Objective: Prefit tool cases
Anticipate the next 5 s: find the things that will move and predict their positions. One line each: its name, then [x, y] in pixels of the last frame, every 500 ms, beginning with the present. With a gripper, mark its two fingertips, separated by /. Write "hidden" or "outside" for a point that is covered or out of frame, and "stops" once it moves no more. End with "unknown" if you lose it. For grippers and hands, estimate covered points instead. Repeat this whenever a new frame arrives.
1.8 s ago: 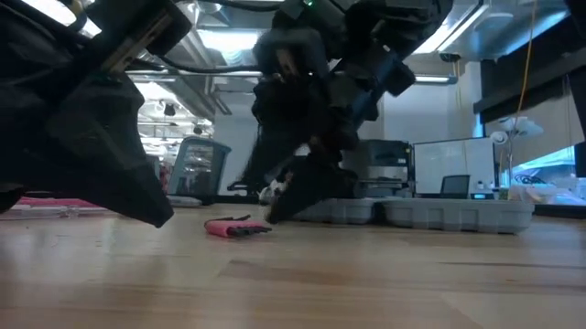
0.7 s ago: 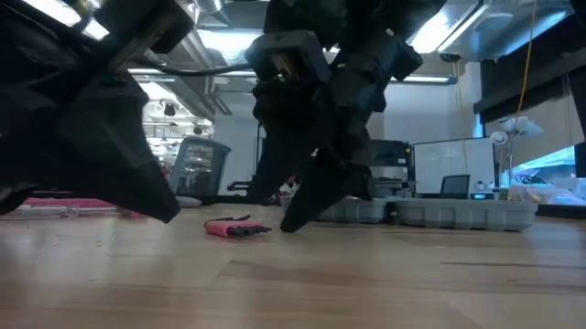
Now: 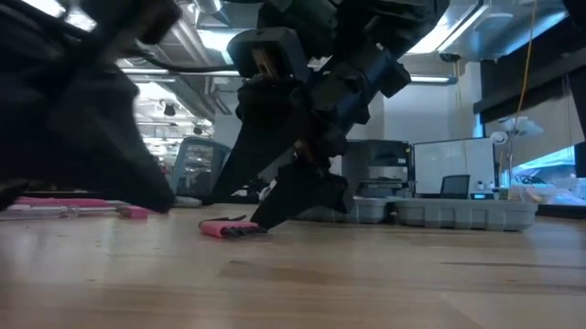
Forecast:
hex key set in pink holder: [231, 228] [217, 228] [211, 228] [211, 228] [211, 228] [211, 228] [214, 228] stops
robot's left gripper: [148, 237]/[148, 237] [155, 269]/[155, 269] [138, 240]/[138, 240] [214, 178]/[214, 178] [121, 208]/[121, 208] [150, 230]/[150, 230] [175, 240]/[175, 240] [190, 235]/[190, 235] [162, 222]/[162, 222] [152, 234]/[152, 234] [176, 241]/[176, 241]
robot's right gripper: [223, 205]/[253, 239] [208, 196]/[239, 235] [205, 181]/[232, 223] [215, 160]/[237, 208] [216, 125]/[233, 172] [278, 174]/[279, 176] [266, 199]/[266, 199] [237, 206]/[237, 206] [255, 173]/[255, 173] [252, 200]/[252, 200] [267, 216]/[267, 216]

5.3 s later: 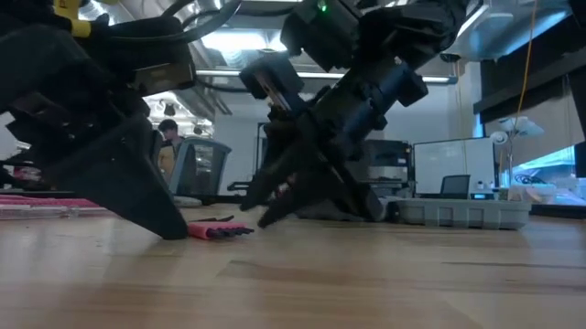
hex key set in pink holder: [217, 228] [226, 224] [235, 220] [250, 212] [272, 198] [304, 176] [323, 169] [322, 185] [326, 190] stops
robot's left gripper: [188, 240]/[188, 240] [205, 248]/[205, 248] [209, 250]/[209, 250] [210, 257]/[210, 257] [193, 209]/[193, 209] [136, 87]/[136, 87] [194, 91]/[194, 91] [247, 86]/[247, 86] [241, 72]/[241, 72] stops
robot's right gripper: [248, 211]/[260, 223] [226, 201]/[264, 245] [237, 228]/[272, 269] [215, 225]/[250, 265] [241, 239]/[242, 240] [314, 171]/[314, 172] [327, 162]/[327, 162] [314, 179]/[314, 179] [325, 180]/[325, 180] [322, 178]/[326, 182] [323, 185]/[332, 195]

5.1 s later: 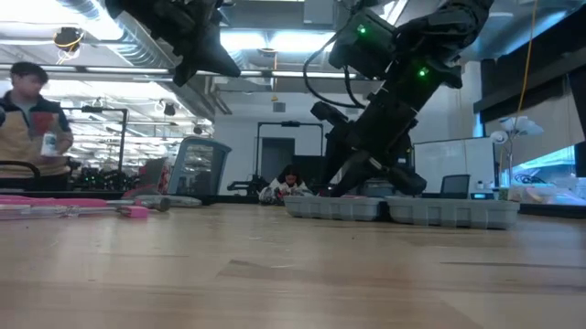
hex key set in pink holder: [326, 195] hidden hidden hidden hidden hidden [343, 195] [320, 195] [298, 195] [278, 195] [275, 195]
gray plastic tool case: [401, 212] [401, 212] [409, 212] [439, 214] [444, 214] [448, 213] [446, 213] [420, 213] [393, 213] [371, 213] [366, 214]
robot's left gripper: [240, 74]/[240, 74] [239, 109]/[239, 109] [241, 142]/[241, 142] [242, 141]/[242, 141] [242, 141]/[242, 141] [249, 134]/[249, 134] [338, 156]/[338, 156] [375, 190]/[375, 190] [328, 209]/[328, 209] [295, 207]/[295, 207] [289, 141]/[289, 141]
robot's right gripper: [323, 187]/[332, 197] [330, 195]/[331, 196] [321, 190]/[337, 205] [326, 186]/[349, 202] [324, 168]/[351, 185] [336, 153]/[364, 170] [415, 132]/[416, 132] [417, 126]/[417, 126] [408, 121]/[408, 121] [397, 114]/[397, 114] [420, 140]/[420, 140]

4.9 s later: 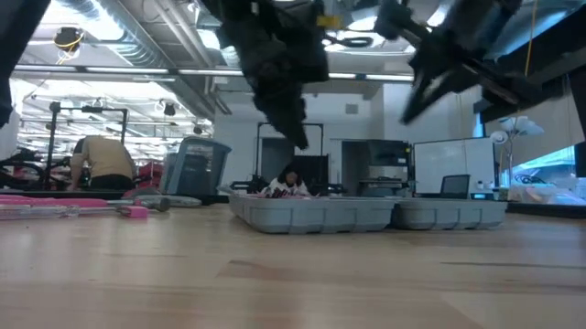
hex key set in pink holder: [275, 195] [275, 195] [239, 195] [225, 195] [225, 195] [220, 195] [215, 195] hidden hidden hidden hidden
gray plastic tool case: [366, 214] [366, 214] [357, 218] [342, 218] [342, 218] [331, 217] [320, 216] [316, 216] [315, 216] [310, 215] [309, 215]
robot's left gripper: [303, 148]/[303, 148] [223, 147]/[223, 147] [205, 139]/[205, 139] [216, 130]/[216, 130] [188, 176]/[188, 176] [171, 195]/[171, 195] [174, 187]/[174, 187] [177, 194]/[177, 194] [181, 197]/[181, 197] [175, 197]/[175, 197] [188, 179]/[188, 179]
robot's right gripper: [403, 124]/[403, 124] [398, 191]/[398, 191] [406, 218]/[406, 218] [316, 141]/[316, 141] [225, 168]/[225, 168] [225, 204]/[225, 204] [218, 193]/[218, 193] [195, 177]/[195, 177] [200, 193]/[200, 193] [197, 167]/[197, 167] [227, 166]/[227, 166]

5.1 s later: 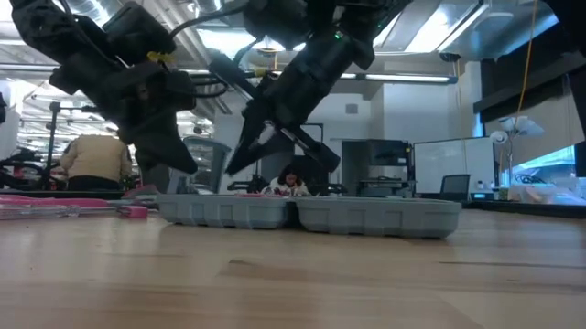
gray plastic tool case: [309, 215] [309, 215] [307, 215] [305, 215] [302, 215] [299, 215] [296, 214] stops
robot's left gripper: [194, 172]/[194, 172] [200, 149]/[200, 149] [179, 158]/[179, 158] [180, 157]/[180, 157] [180, 159]/[180, 159] [182, 158]/[182, 158] [182, 158]/[182, 158] [175, 138]/[175, 138] [147, 147]/[146, 144] [183, 110]/[183, 98] [195, 122]/[199, 116]
robot's right gripper: [229, 171]/[229, 171] [218, 167]/[218, 167] [229, 180]/[229, 180] [229, 177]/[229, 177] [232, 193]/[232, 193] [220, 165]/[220, 165] [216, 194]/[216, 194] [241, 110]/[241, 110] [247, 120]/[247, 120] [297, 94]/[297, 94] [347, 91]/[347, 91]

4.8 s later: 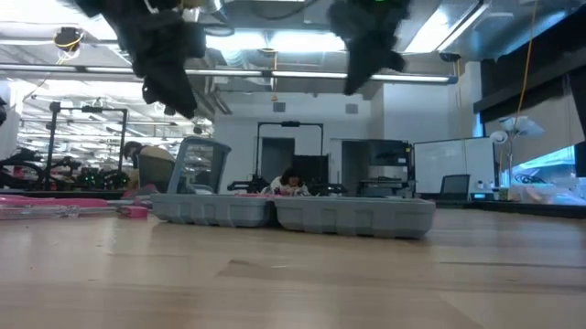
robot's left gripper: [192, 117]/[194, 109] [153, 170]/[159, 167] [135, 175]/[146, 174] [132, 185]/[135, 184] [140, 186]/[147, 182] [145, 185]/[149, 179] [136, 197]/[141, 187] [118, 199]/[132, 191] [138, 175]/[147, 169] [128, 211]/[137, 215] [153, 199]/[160, 205]
robot's right gripper: [346, 94]/[346, 94] [345, 98]/[345, 98] [351, 113]/[351, 113] [351, 113]/[351, 113] [351, 111]/[351, 111] [346, 110]/[346, 110] [346, 110]/[346, 110] [347, 110]/[347, 110] [339, 121]/[339, 121] stops

